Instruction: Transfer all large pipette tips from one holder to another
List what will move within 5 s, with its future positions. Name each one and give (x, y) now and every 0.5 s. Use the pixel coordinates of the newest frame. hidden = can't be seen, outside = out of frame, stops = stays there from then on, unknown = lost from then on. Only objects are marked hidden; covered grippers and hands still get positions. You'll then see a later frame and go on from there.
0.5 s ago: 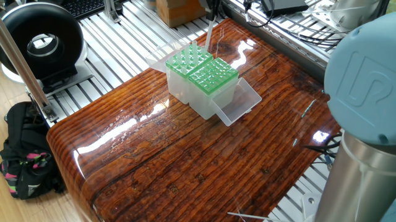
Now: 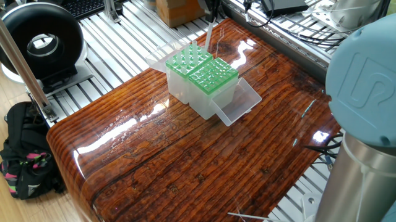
large clear pipette tip: (209, 37) (208, 38) (208, 38) (208, 39) (208, 40) (208, 40) (208, 40) (204, 55) (202, 63) stops

